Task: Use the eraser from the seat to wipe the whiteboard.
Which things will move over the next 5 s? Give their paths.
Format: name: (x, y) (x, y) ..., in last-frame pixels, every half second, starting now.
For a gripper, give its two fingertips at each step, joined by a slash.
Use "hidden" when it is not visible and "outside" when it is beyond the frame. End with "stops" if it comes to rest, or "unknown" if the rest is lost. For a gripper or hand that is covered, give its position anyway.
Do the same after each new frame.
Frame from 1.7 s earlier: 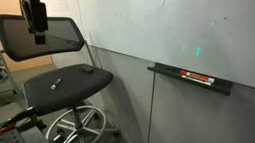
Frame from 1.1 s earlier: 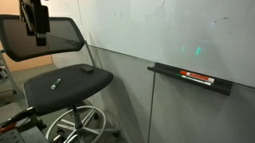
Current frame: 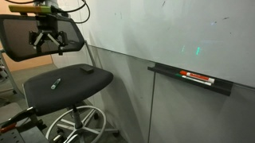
dark whiteboard eraser: (87, 69) (87, 69) (87, 69) (87, 69) (87, 69) (88, 69) (89, 69) (90, 69) (87, 66) (93, 52) (96, 39)
gripper: (60, 55)/(41, 55) (78, 52)/(60, 55) (82, 53)/(67, 56) (84, 59)/(70, 62) (90, 62)/(78, 65) (95, 66)/(84, 69) (96, 70)/(88, 73) (95, 71)/(88, 73) (92, 70)/(85, 71) (97, 54)/(89, 56) (104, 44)/(96, 46)

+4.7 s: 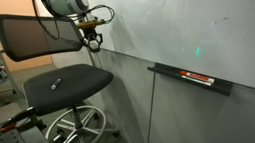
dark whiteboard eraser: (94, 47) (97, 36) (102, 26) (110, 21) (110, 22) (110, 31) (114, 29) (115, 27) (119, 24) (122, 20) (127, 21)
gripper: (100, 50)/(92, 52) (104, 39)/(96, 41) (107, 28)/(99, 30) (118, 17)/(111, 20) (114, 21)/(108, 25) (114, 30)/(108, 34) (118, 26)/(113, 30) (119, 26)/(114, 30) (121, 23)/(116, 28) (127, 17)/(121, 23) (131, 17)/(126, 24)

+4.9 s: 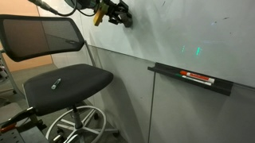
dark whiteboard eraser: (127, 20) (126, 24) (122, 30) (123, 28) (125, 19) (125, 15) (119, 20) (118, 25) (124, 24) (130, 22) (125, 24)
gripper: (131, 17)/(126, 23) (131, 20)/(126, 26) (126, 28)/(122, 34) (127, 26)/(122, 32) (129, 14)/(125, 22) (130, 11)/(125, 19) (123, 18)/(119, 25) (123, 22)/(119, 29) (129, 21)/(124, 29) (135, 18)/(131, 27) (131, 21)/(126, 28)

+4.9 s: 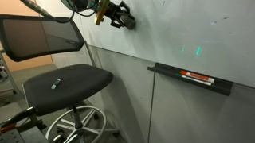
dark whiteboard eraser: (129, 23) (113, 28) (98, 39) (82, 50) (69, 60) (65, 63) (60, 67) (58, 69) (63, 68) (67, 72) (69, 75)
gripper: (134, 19)/(129, 27) (119, 27)/(113, 32) (99, 36)/(91, 39) (84, 50)/(76, 52) (76, 62)/(67, 64) (69, 71)/(60, 73) (66, 71)/(57, 72) (64, 69)/(55, 71) (68, 68)/(60, 71) (75, 66)/(62, 71) (76, 66)/(64, 71)

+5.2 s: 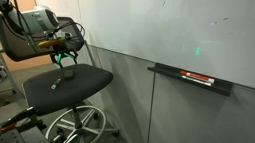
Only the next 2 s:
gripper: (76, 64)/(63, 68) (78, 52)/(65, 56) (79, 46)/(66, 49) (75, 44)/(61, 46) (74, 45)/(61, 46)

